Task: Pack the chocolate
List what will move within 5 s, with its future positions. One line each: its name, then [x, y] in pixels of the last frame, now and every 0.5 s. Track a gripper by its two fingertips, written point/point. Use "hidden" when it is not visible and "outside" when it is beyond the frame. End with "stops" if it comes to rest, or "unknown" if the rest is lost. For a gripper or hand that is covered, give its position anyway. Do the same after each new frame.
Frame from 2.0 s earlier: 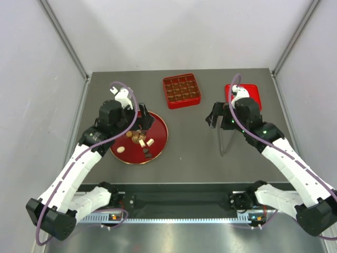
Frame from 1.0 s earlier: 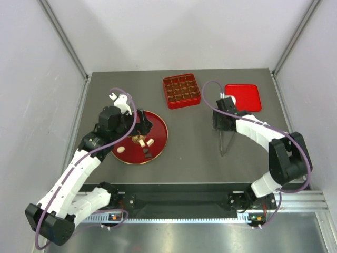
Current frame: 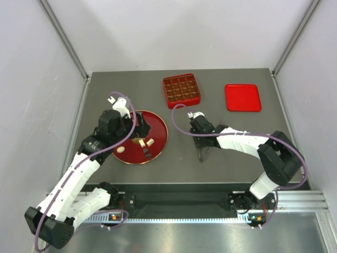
metal tongs: [204, 140] [203, 140] [203, 140] [203, 140] [203, 140] [202, 140] [202, 139] [203, 135] [201, 134] [187, 135] [168, 143]
robot's left gripper: [133, 127]/[150, 127] [133, 127]/[150, 127] [133, 128]/[150, 128] [133, 132]/[149, 132] [131, 131]/[148, 131] [131, 131]/[148, 131] [131, 131]/[148, 131] [131, 131]/[148, 131] [131, 131]/[148, 131] [129, 131]/[145, 129] [118, 128]/[132, 120]
robot's right gripper: [197, 145]/[199, 144] [193, 148]/[210, 143] [197, 141]/[216, 143] [195, 141]/[213, 144] [194, 143]/[212, 146] [195, 144]/[211, 146] [196, 141]/[211, 143] [199, 143]/[209, 141] [198, 138]/[207, 135] [183, 139]/[190, 135] [164, 146]/[171, 139]

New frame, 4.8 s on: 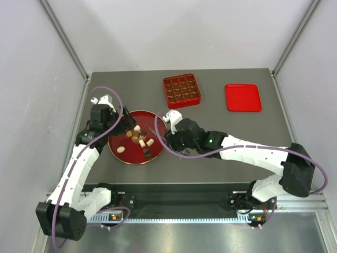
metal tongs: [170, 140] [166, 148] [166, 152] [166, 154] [168, 149] [184, 115] [183, 93] [178, 94] [175, 92] [175, 91] [171, 104]
white rectangular chocolate: [150, 142] [150, 142] [150, 142] [150, 142] [151, 137] [171, 100] [174, 80] [170, 81] [167, 79] [167, 82] hidden
robot's left gripper: [121, 128]/[136, 122] [119, 132]/[132, 123] [119, 133]/[133, 126] [122, 136]/[136, 129] [124, 137]/[137, 131] [123, 136]/[138, 130] stops
robot's right gripper: [168, 144]/[175, 138] [163, 152]/[169, 144] [166, 156]/[172, 149] [165, 159]/[170, 153] [167, 156]/[171, 151] [180, 120]/[185, 118] [182, 91]/[187, 90] [176, 97]/[180, 95] [173, 93]/[178, 91] [172, 93]/[179, 90] [170, 95]/[176, 92]

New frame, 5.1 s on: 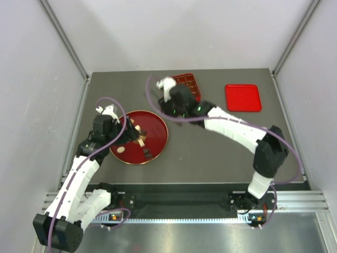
metal tongs: [169, 110] [160, 137] [161, 143] [160, 144] [162, 145] [163, 141] [174, 115] [185, 89] [184, 91] [185, 91] [182, 102]
brown square chocolate: [143, 133] [143, 133] [143, 133] [143, 133] [144, 133] [146, 128] [157, 101] [176, 75] [176, 80] stops
robot's right gripper: [162, 113]/[168, 109] [159, 142]/[164, 137] [159, 147]/[163, 142] [158, 147]/[163, 142] [159, 147]/[164, 142] [160, 146]/[164, 142] [171, 122]/[175, 119] [183, 92]/[187, 91] [183, 96]/[188, 94] stops

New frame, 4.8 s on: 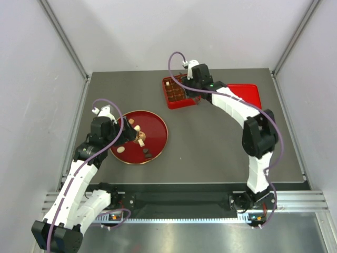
metal tongs: [187, 89] [171, 129] [161, 150] [159, 152] [158, 151] [166, 129] [186, 92] [188, 91] [190, 90] [190, 90] [178, 107]
white rectangular chocolate: [141, 143] [141, 143] [141, 143] [142, 141] [142, 139] [150, 115] [177, 77] [180, 77] [182, 77] [182, 81] [182, 82]
robot's right gripper: [184, 93]/[191, 91] [168, 135]/[173, 131] [158, 156]/[162, 150] [158, 156]/[162, 152] [158, 154]/[162, 151] [164, 134]/[168, 131] [183, 92]/[187, 91] [189, 95]/[193, 94] [188, 91]/[191, 90] [188, 92]/[194, 91] [180, 104]/[186, 101]

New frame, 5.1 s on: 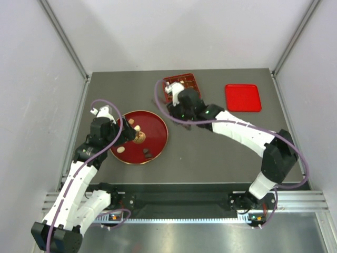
metal tongs: [173, 114] [165, 150] [162, 155] [167, 159] [171, 148] [173, 149] [178, 138] [186, 117] [194, 96] [196, 88] [195, 85]
dark square chocolate: [146, 151] [146, 151] [146, 151] [151, 148] [157, 137] [159, 138] [165, 125] [176, 104] [186, 82] [190, 75] [190, 75]
robot's right gripper: [171, 117]/[177, 113] [164, 155]/[168, 149] [162, 160]/[167, 154] [166, 160]/[170, 155] [169, 149]/[174, 145] [171, 152]/[177, 147] [172, 149]/[177, 145] [179, 108]/[183, 106] [193, 94]/[198, 93] [195, 91]/[200, 90] [193, 88]/[199, 86]

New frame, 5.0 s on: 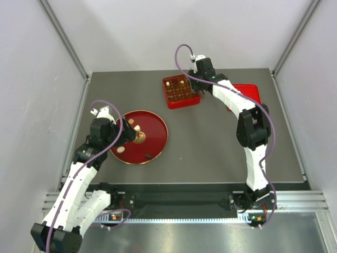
metal tongs: [195, 85] [188, 97] [172, 140] [167, 155] [167, 157] [166, 145] [178, 106] [181, 97] [180, 95] [182, 98] [171, 124]
dark ridged chocolate: [148, 155] [148, 155] [148, 155] [148, 155] [148, 154] [146, 140] [164, 95] [170, 85] [169, 87] stops
robot's right gripper: [193, 88]/[199, 86] [185, 102]/[191, 98] [171, 151]/[174, 145] [168, 162]/[171, 156] [170, 162]/[173, 157] [165, 148]/[167, 145] [182, 102]/[185, 101] [182, 100]/[185, 98] [180, 99]/[185, 97] [181, 100]/[187, 98] [164, 133]/[169, 128]

